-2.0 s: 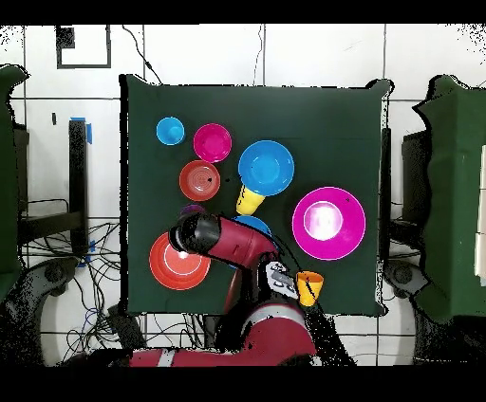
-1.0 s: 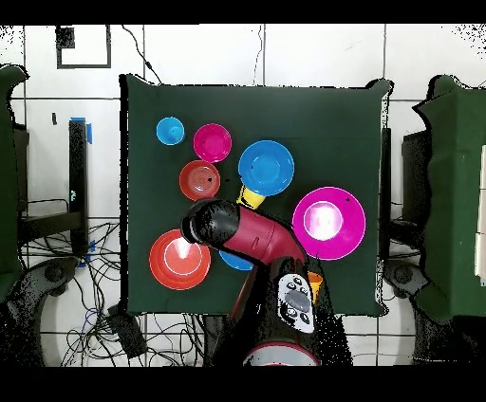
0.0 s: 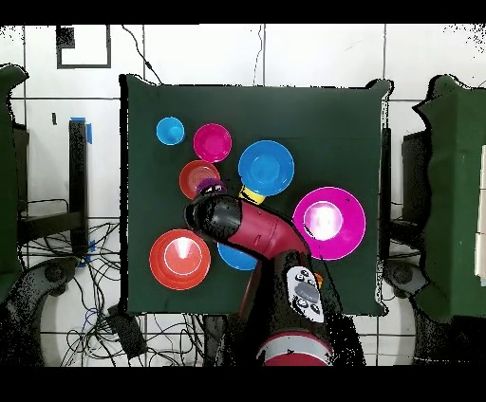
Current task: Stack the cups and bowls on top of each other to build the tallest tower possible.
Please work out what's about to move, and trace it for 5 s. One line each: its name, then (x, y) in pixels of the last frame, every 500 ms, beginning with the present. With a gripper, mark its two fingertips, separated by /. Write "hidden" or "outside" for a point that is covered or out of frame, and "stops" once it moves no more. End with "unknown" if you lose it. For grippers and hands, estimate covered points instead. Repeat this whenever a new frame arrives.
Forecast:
purple cup: (210, 193) (198, 181) (170, 187) (178, 184) (186, 179) (195, 176) (206, 179) (211, 180) stops
robot gripper: (210, 194)/(216, 203) (197, 184)/(203, 192) (170, 189)/(175, 197) (177, 187)/(182, 195) (185, 182)/(190, 191) (194, 180)/(199, 188) (205, 182)/(210, 191) (210, 184)/(215, 192) stops

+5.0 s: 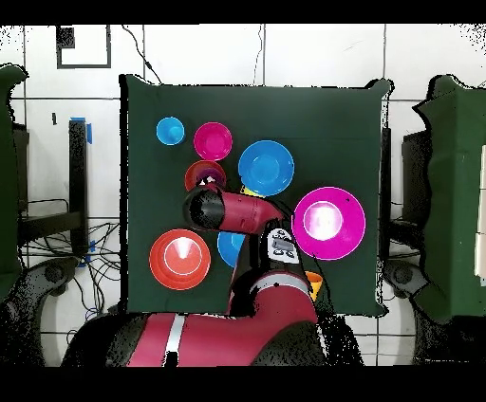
purple cup: (210, 181) (203, 180) (185, 182) (179, 181) (181, 177) (185, 175) (193, 177) hidden hidden hidden hidden
small red bowl: (205, 180) (202, 179) (195, 181) (190, 182) (188, 181) (188, 181) (194, 183) hidden hidden hidden hidden
blue bowl: (266, 168) (266, 168) (266, 168) (266, 168) (266, 168) (266, 168) (266, 168) (267, 167) (270, 166) (275, 164) (279, 162)
yellow cup: (250, 199) (250, 199) (250, 199) (250, 199) (250, 199) (250, 199) (250, 199) hidden hidden hidden (270, 208)
robot gripper: (209, 184)/(214, 193) (202, 184)/(207, 192) (185, 186)/(190, 194) (180, 185)/(185, 193) (182, 180)/(188, 188) (185, 178)/(190, 187) (193, 180)/(198, 188) (208, 184)/(213, 193) (223, 187)/(228, 196) (234, 190)/(239, 198) (241, 195)/(246, 203)

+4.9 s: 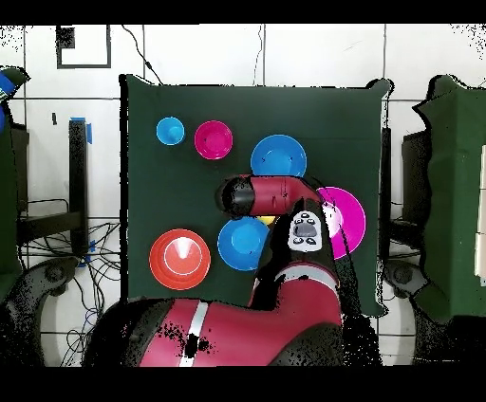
purple cup: hidden hidden (218, 218) (237, 214) (265, 211) (274, 204) (279, 195) (275, 192) hidden hidden hidden
small red bowl: hidden (245, 198) (245, 203) (247, 205) (252, 208) (259, 210) (254, 213) (248, 214) (223, 225) hidden (218, 227)
blue bowl: (279, 162) (279, 162) (279, 162) (279, 162) (279, 162) (279, 158) (281, 152) stops
blue bowl: (245, 243) (244, 247) (241, 257) (241, 257) (241, 257) (240, 258) (240, 258) (240, 260) (235, 270) stops
yellow cup: (270, 208) hidden (279, 216) (283, 217) (288, 218) hidden hidden hidden hidden hidden hidden
large magenta bowl: (329, 223) (329, 223) (329, 223) (333, 223) (339, 223) (345, 224) stops
robot gripper: (242, 192)/(248, 200) (234, 207)/(239, 216) (219, 221)/(224, 229) (238, 217)/(243, 225) (265, 213)/(271, 222) (274, 206)/(279, 214) (279, 198)/(284, 206) (271, 197)/(276, 205) (244, 214)/(250, 223) (232, 226)/(237, 235) (236, 226)/(241, 234)

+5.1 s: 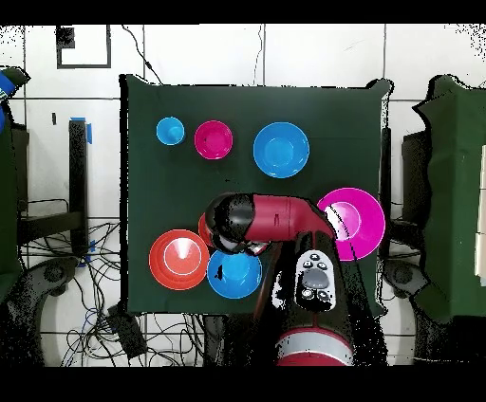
purple cup: hidden (247, 210) hidden hidden hidden hidden (222, 219) (218, 225) (216, 229) (217, 226) (219, 223)
robot gripper: (238, 225)/(243, 234) (245, 215)/(250, 223) (235, 221)/(240, 230) (224, 231)/(229, 239) (220, 236)/(225, 244) (219, 225)/(225, 234) (221, 222)/(227, 230) (218, 227)/(223, 236) (216, 232)/(221, 240) (216, 228)/(222, 237) (220, 225)/(225, 233)

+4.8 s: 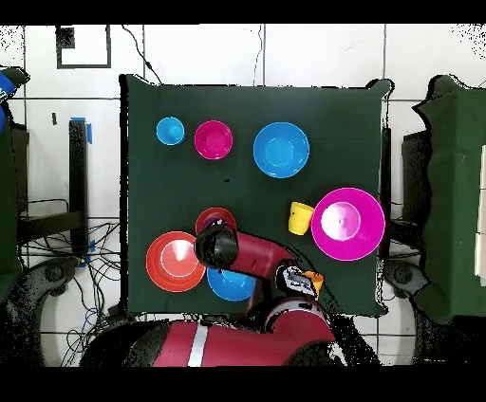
purple cup: (217, 226) (221, 221) (223, 219) (225, 216) (227, 214) (228, 213) (228, 212) (232, 208) (241, 198) (248, 187) (250, 189)
small red bowl: (216, 227) (217, 225) (220, 225) (223, 222) (228, 220) (229, 218) (230, 218) (234, 213) (243, 203) (249, 194) (249, 195)
robot gripper: (217, 228)/(222, 237) (222, 221)/(227, 230) (225, 219)/(231, 227) (227, 216)/(232, 225) (229, 214)/(234, 223) (229, 213)/(235, 221) (230, 212)/(235, 220) (234, 208)/(239, 216) (242, 198)/(248, 206) (249, 189)/(255, 197) (251, 190)/(257, 198)

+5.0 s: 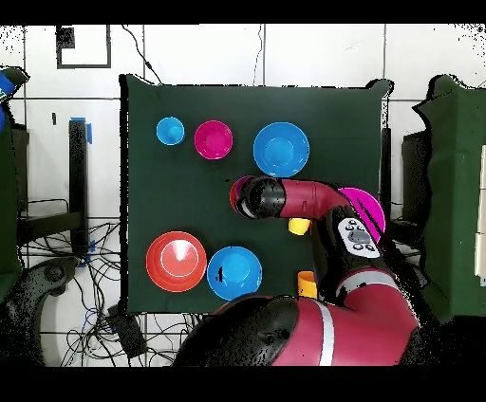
robot gripper: (251, 190)/(257, 198) (252, 190)/(257, 198) (253, 190)/(258, 199) (252, 189)/(261, 203) (250, 192)/(261, 208) (247, 198)/(258, 214) (250, 200)/(260, 216) (256, 202)/(267, 217) (257, 201)/(268, 216) (243, 197)/(253, 213) (219, 190)/(230, 206)

